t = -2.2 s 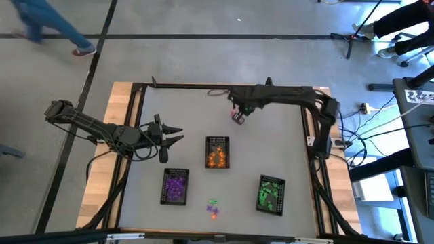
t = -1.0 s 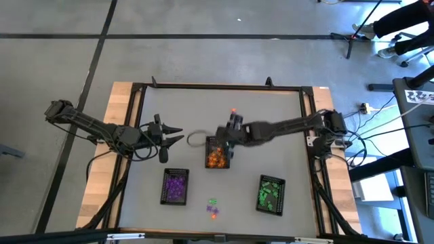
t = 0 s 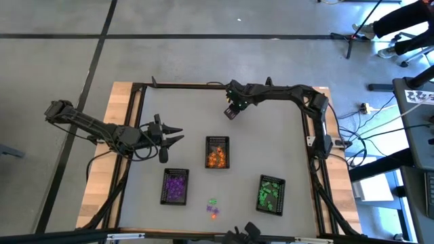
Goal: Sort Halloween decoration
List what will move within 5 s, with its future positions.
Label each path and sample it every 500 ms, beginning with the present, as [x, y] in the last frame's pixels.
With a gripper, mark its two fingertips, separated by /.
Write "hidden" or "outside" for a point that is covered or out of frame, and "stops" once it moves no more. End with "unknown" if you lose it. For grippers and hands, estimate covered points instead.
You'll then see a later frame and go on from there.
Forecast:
robot's right gripper: [232, 110]/[235, 108] [234, 109]/[234, 109] [234, 109]/[234, 109] [219, 141]/[219, 140] [222, 131]/[225, 123] [232, 112]/[235, 108] [231, 117]/[234, 113] [230, 115]/[231, 114] [233, 117]/[233, 117] [221, 130]/[221, 130] [212, 141]/[212, 141]

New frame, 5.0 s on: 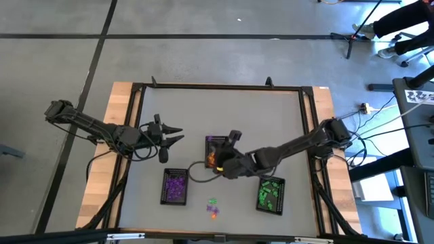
purple toy spider: [210, 139] [205, 140] [204, 140] [203, 141] [201, 141] hidden hidden hidden hidden hidden hidden
robot's left gripper: [183, 130]/[184, 136] [183, 131]/[183, 135] [189, 138]/[189, 141] [197, 142]/[198, 145] [200, 141]/[200, 143] [200, 141]/[201, 142] [201, 144]/[201, 144] [187, 163]/[187, 163] [173, 184]/[173, 184] [172, 188]/[172, 188] [173, 189]/[173, 189]
robot's right gripper: [212, 141]/[212, 141] [207, 142]/[207, 142] [203, 141]/[203, 141] [202, 142]/[202, 142] [201, 144]/[201, 144] [202, 144]/[202, 144] [201, 148]/[202, 145] [207, 165]/[209, 154] [216, 166]/[219, 156] [218, 173]/[219, 162] [218, 173]/[219, 162]

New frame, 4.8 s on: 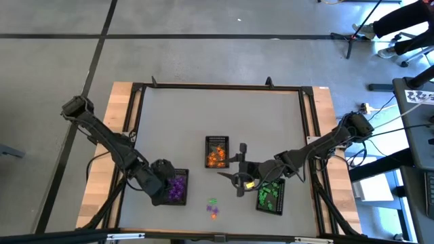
small green decoration: [213, 201] [213, 201] [213, 201] [213, 201] hidden hidden hidden hidden [265, 194] stops
robot's right gripper: [218, 172]/[218, 162] [218, 173]/[219, 162] [219, 176]/[219, 166] [221, 197]/[219, 188] [215, 202]/[213, 194] [213, 204]/[213, 195] [214, 196]/[214, 196] [247, 198]/[247, 197] [274, 198]/[274, 196] [253, 206]/[255, 195] [222, 217]/[221, 207]

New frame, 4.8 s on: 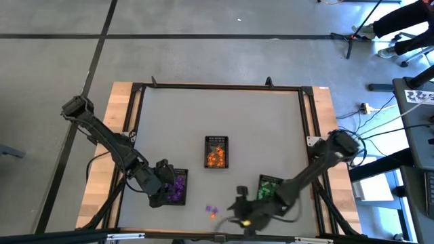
small orange pumpkin: [213, 216] [213, 216] [213, 216] [213, 216] hidden hidden hidden hidden hidden [211, 155] [212, 155]
robot's right gripper: [229, 221]/[228, 210] [217, 220]/[214, 212] [215, 222]/[211, 214] [218, 223]/[212, 217] [216, 221]/[210, 216] [214, 217]/[212, 215] [212, 211]/[212, 211] [212, 212]/[212, 212] [213, 199]/[213, 199] [213, 168]/[213, 168] [215, 151]/[215, 151]

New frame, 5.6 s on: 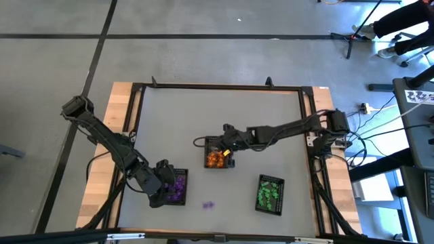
purple toy spider: [211, 204] [211, 204] [211, 204] [211, 204] [211, 204] [207, 204] [191, 199] [181, 189] stops
robot's right gripper: [215, 151]/[215, 148] [212, 184]/[208, 172] [216, 206]/[213, 195] [213, 210]/[211, 203] [214, 207]/[213, 204] [210, 204]/[210, 204] [190, 196]/[190, 196] [184, 187]/[184, 187] [186, 191]/[185, 184] [206, 217]/[203, 209] [204, 209]/[202, 202]

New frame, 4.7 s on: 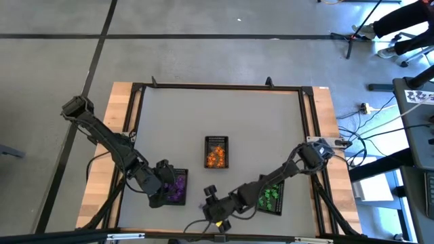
purple toy spider: [202, 206] [202, 206] [202, 206] [198, 198] [198, 186] [201, 179] [201, 175] [200, 176] [200, 176] hidden [172, 178]
robot's left gripper: [176, 186]/[175, 194] [176, 187]/[175, 194] [176, 187]/[175, 194] [176, 187]/[175, 194] [176, 187]/[175, 195] [189, 173]/[191, 179] [196, 171]/[199, 175] [202, 174]/[205, 178] [203, 176]/[203, 177] [201, 179]/[201, 179] [173, 177]/[173, 177]
robot's right gripper: [206, 215]/[203, 208] [204, 208]/[202, 202] [204, 207]/[204, 207] [201, 197]/[201, 197] [200, 187]/[200, 187] [206, 182]/[206, 182] [204, 176]/[204, 176] [204, 177]/[204, 177] [204, 177]/[204, 177] [206, 186]/[207, 180] [223, 195]/[225, 188]

